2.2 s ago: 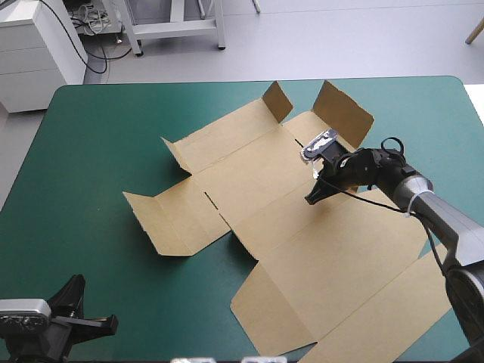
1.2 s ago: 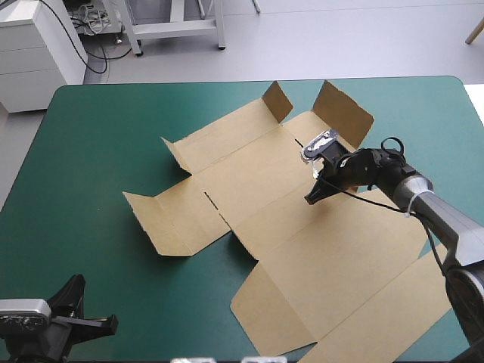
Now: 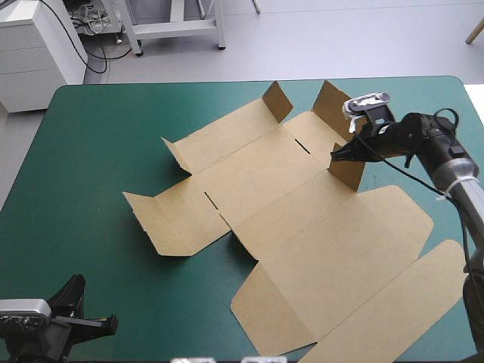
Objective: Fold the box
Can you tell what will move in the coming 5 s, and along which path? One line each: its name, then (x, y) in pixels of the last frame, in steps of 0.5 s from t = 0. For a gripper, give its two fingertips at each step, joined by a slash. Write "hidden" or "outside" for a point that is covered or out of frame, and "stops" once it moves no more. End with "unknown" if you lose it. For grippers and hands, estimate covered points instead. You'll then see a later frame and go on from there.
brown cardboard box: (301, 222) (301, 222) (301, 222) (301, 222) (301, 222) (301, 222) (301, 222) (301, 222) (302, 222) (300, 221) (274, 234)
right gripper: (357, 141)/(361, 140) (380, 131)/(384, 130) (379, 143)/(384, 142) (366, 142)/(398, 139) (357, 140)/(389, 132) (343, 149)/(370, 137) (332, 167)/(355, 154) (334, 168)/(353, 157) (339, 168)/(349, 162) (337, 166)/(340, 163) (295, 167)/(296, 162)

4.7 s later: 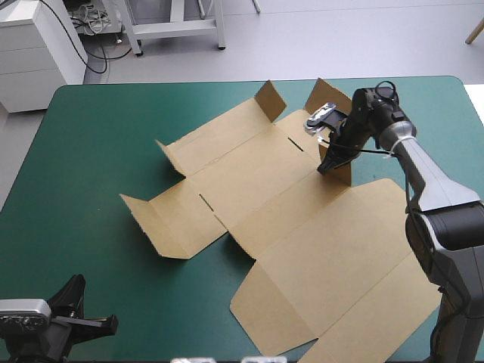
brown cardboard box: (298, 221) (262, 240) (249, 235) stops
left gripper: (76, 275)/(81, 275) (76, 275)/(81, 275) (76, 275)/(81, 275) (76, 275)/(81, 275) (76, 275)/(81, 275) (73, 276)/(83, 275) (61, 276)/(95, 274) (59, 267)/(104, 264) (79, 244)/(102, 244) (100, 220)/(100, 223) (116, 230)/(112, 233)
right gripper: (333, 166)/(336, 162) (277, 167)/(277, 163) (253, 173)/(253, 168) (250, 169)/(252, 162) (248, 165)/(251, 155) (277, 149)/(285, 139) (350, 153)/(360, 149) (393, 195)/(403, 193) (406, 221)/(414, 219) (418, 247)/(425, 245) (421, 252)/(427, 251)

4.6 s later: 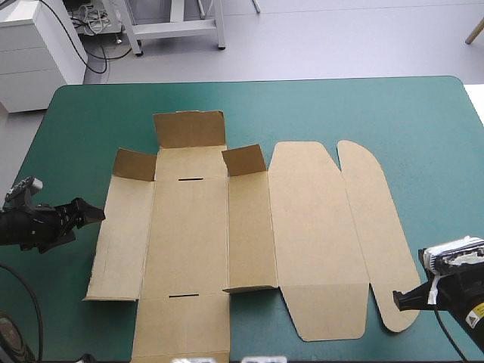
brown cardboard box: (247, 233) (248, 232) (250, 232) (250, 230) (244, 225) (237, 220) (253, 234) (269, 240) (268, 244) (265, 248) (262, 251)
left gripper: (104, 216)/(100, 219) (119, 233)/(115, 236) (134, 250)/(129, 253) (145, 258)/(141, 260) (146, 230)/(141, 234) (147, 202)/(142, 207) (180, 196)/(175, 195) (203, 166)/(201, 161) (208, 164)/(207, 160) (211, 169)/(210, 164) (213, 173)/(213, 169)
right gripper: (420, 252)/(427, 250) (421, 252)/(428, 251) (421, 252)/(428, 251) (421, 253)/(428, 251) (421, 253)/(428, 251) (421, 253)/(428, 251) (421, 253)/(428, 251) (422, 253)/(429, 250) (420, 254)/(431, 251) (417, 255)/(434, 252) (413, 256)/(438, 253)

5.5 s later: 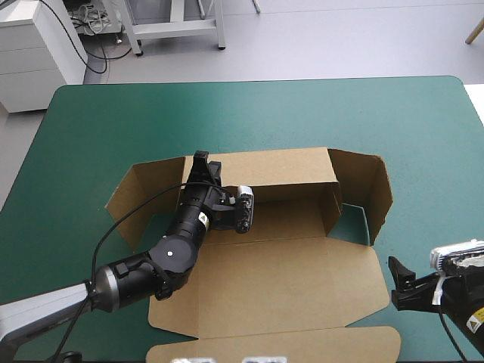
brown cardboard box: (261, 251) (261, 251) (261, 251) (262, 251) (262, 251) (262, 251) (261, 251) (259, 251) (258, 250) (257, 250) (247, 250)
right gripper: (391, 258)/(446, 251) (392, 214)/(445, 208) (376, 139)/(424, 134) (372, 144)/(416, 140) (367, 149)/(407, 146) (359, 160)/(395, 155) (347, 180)/(378, 168) (334, 199)/(361, 182) (315, 204)/(344, 185) (299, 204)/(334, 189) (312, 195)/(324, 191)

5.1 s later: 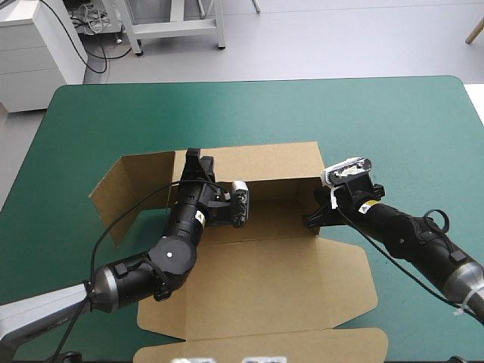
brown cardboard box: (244, 250) (249, 238) (253, 226) (258, 213) (257, 211) (256, 211) (256, 213) (254, 209) (250, 197) (257, 231) (248, 265)
left gripper: (203, 168)/(203, 163) (207, 181)/(211, 161) (211, 193)/(219, 159) (214, 206)/(227, 157) (213, 222)/(218, 166) (187, 189)/(179, 138) (101, 159)/(95, 131) (46, 175)/(40, 151) (52, 189)/(45, 164) (57, 185)/(45, 160) (57, 184)/(46, 159)
right gripper: (316, 193)/(321, 191) (317, 176)/(323, 174) (319, 158)/(324, 157) (320, 141)/(325, 140) (319, 139)/(324, 137) (318, 139)/(323, 137) (316, 141)/(322, 140) (319, 134)/(324, 132) (326, 114)/(331, 113) (328, 150)/(332, 149) (314, 187)/(318, 187)

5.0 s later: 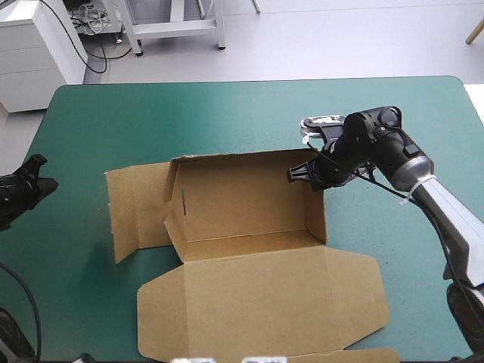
brown cardboard box: (248, 265) (252, 249) (259, 242) (259, 242) (259, 242) (259, 242) (259, 242) (259, 242) (259, 245) (257, 230) (254, 210)
left gripper: (57, 184)/(46, 159) (67, 181)/(54, 157) (67, 180)/(54, 156) (66, 179)/(54, 156) (66, 179)/(54, 156) (66, 179)/(54, 156) (66, 179)/(54, 156) (65, 179)/(54, 155) (65, 179)/(54, 155) (71, 179)/(60, 155) (79, 179)/(67, 156)
right gripper: (314, 188)/(318, 187) (313, 173)/(318, 172) (313, 162)/(319, 161) (309, 140)/(331, 137) (317, 136)/(348, 132) (318, 146)/(350, 142) (300, 172)/(335, 168) (297, 181)/(330, 175) (308, 177)/(318, 175) (330, 156)/(336, 155) (353, 132)/(360, 131)

